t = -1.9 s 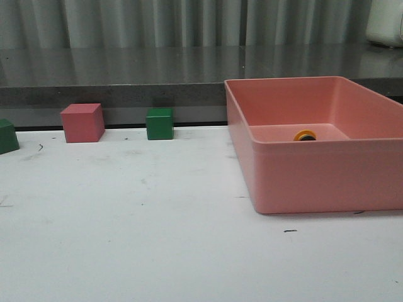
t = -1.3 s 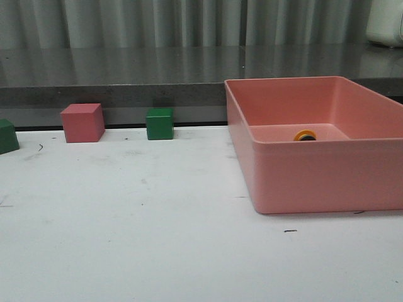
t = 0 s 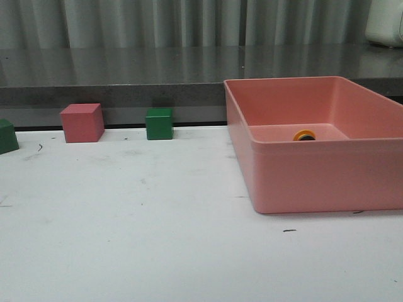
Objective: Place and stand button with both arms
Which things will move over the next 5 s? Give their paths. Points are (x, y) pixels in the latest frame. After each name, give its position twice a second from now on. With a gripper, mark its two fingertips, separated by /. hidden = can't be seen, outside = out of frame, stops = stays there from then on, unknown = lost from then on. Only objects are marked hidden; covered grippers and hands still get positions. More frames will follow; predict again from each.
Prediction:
yellow-capped push button: (312, 151) (312, 151) (312, 151) (312, 151) (312, 151) (312, 151) (314, 151) (320, 92) (234, 39) (132, 91) (122, 171)
robot's right gripper: outside outside outside (361, 70)/outside (290, 104)/(333, 110) (292, 155)/(334, 159) (299, 156)/(323, 158) (302, 102)/(327, 105) (225, 34)/(252, 38) (99, 96)/(131, 97) (103, 179)/(133, 178)

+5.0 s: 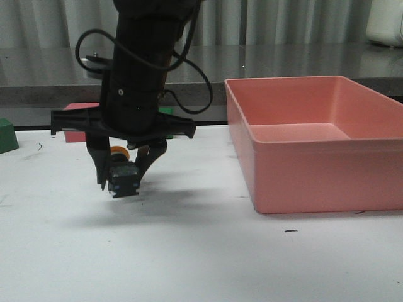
yellow-capped push button: (123, 173) (129, 191) stops
robot's left gripper: outside outside outside outside outside outside outside outside outside outside/(3, 59) (62, 126)/(106, 115)
robot's right gripper: (103, 181)/(133, 180) (112, 199)/(141, 197) (93, 120)/(131, 121) (119, 88)/(119, 88) (219, 42)/(219, 42) outside outside outside outside stops

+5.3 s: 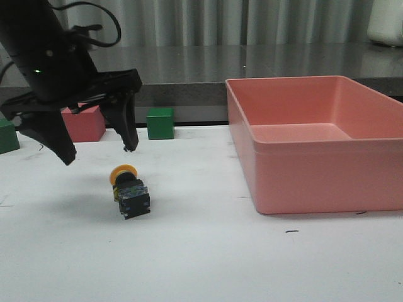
yellow-capped push button: (129, 191) (129, 191) (129, 191) (121, 191) (104, 171) (83, 122) (75, 128) (81, 160) (80, 180) stops
robot's left gripper: (79, 162)/(126, 152) (101, 186)/(146, 176) (109, 196)/(144, 188) (115, 196)/(134, 191) (104, 165)/(122, 164) (78, 108)/(96, 109) (69, 124)/(86, 128) (81, 168)/(96, 172) (78, 182)/(93, 186) (69, 181)/(98, 189) (58, 116)/(93, 119)

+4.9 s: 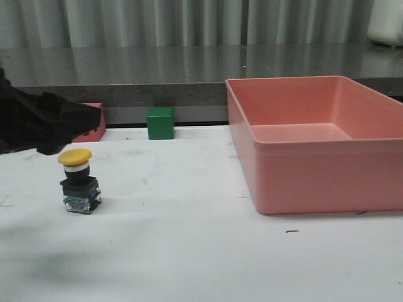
robot's left gripper: (68, 124)/(101, 130) outside/(4, 35) outside outside outside outside outside outside stops

